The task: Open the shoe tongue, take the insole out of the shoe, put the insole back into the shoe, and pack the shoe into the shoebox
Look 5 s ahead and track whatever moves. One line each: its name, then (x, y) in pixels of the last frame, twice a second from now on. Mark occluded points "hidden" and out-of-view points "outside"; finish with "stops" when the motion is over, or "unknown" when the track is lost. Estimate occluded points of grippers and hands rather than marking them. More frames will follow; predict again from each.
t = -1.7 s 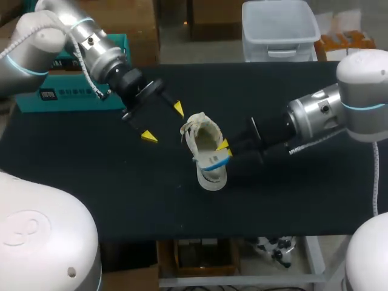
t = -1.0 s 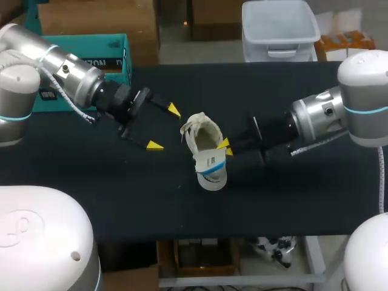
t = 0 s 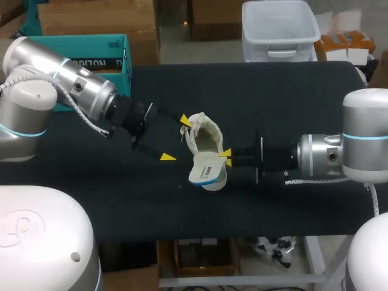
white and blue insole: (208, 165) (207, 163) (207, 163) (207, 162) (208, 160) stops
robot's left gripper: (180, 139) (182, 142) (191, 149) (197, 152) (199, 150) (200, 145) (199, 145) (201, 145) (201, 149) stops

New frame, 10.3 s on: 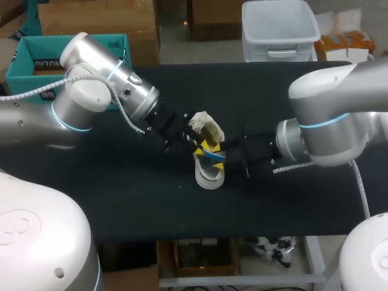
robot's left gripper: (205, 149) (204, 148) (203, 148) (200, 143) (188, 132) (174, 121) (169, 119) (164, 121) (161, 122) (164, 119) (167, 124)
robot's right gripper: (217, 160) (216, 159) (216, 158) (215, 158) (217, 164) (215, 170) (213, 160) (215, 164) (215, 168) (220, 157) (237, 149)

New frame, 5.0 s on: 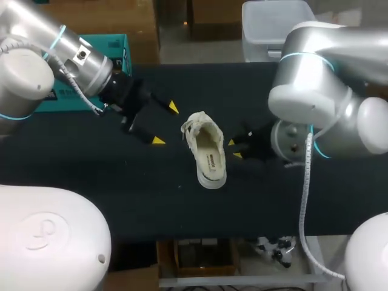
robot's left gripper: (167, 124) (162, 128) (163, 130) (169, 133) (177, 135) (182, 138) (183, 139) (187, 144) (192, 143) (194, 141) (193, 139)
robot's right gripper: (237, 149) (251, 136) (253, 132) (257, 125) (261, 125) (268, 116) (277, 112) (276, 112) (278, 117) (277, 116) (275, 114)

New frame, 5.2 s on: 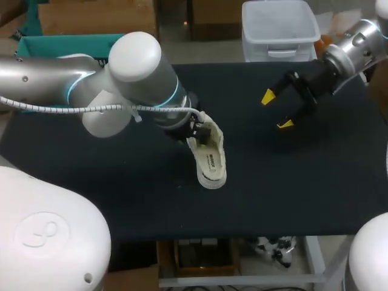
white and black canvas shoe: (206, 149) (206, 149) (207, 149) (205, 149) (199, 134) (189, 118) (175, 101) (149, 83) (116, 65) (83, 46) (78, 52)
white and blue insole: (208, 152) (208, 152) (208, 152) (206, 152) (198, 137) (186, 121) (171, 104) (146, 86) (113, 68) (80, 49) hidden
robot's left gripper: (193, 140) (193, 140) (195, 141) (194, 138) (193, 123) (179, 102) (163, 84) (134, 53) (89, 23) (69, 19) (66, 39)
robot's right gripper: (275, 114) (275, 114) (273, 115) (270, 113) (265, 108) (268, 109) (271, 117) (277, 121) stops

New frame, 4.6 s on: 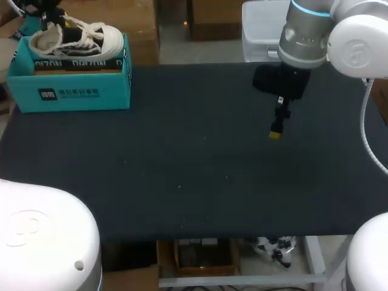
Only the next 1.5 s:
white and black canvas shoe: (76, 42) (79, 54) (81, 65) (82, 72)
robot's left gripper: (67, 22) (67, 43) (79, 56) (84, 37)

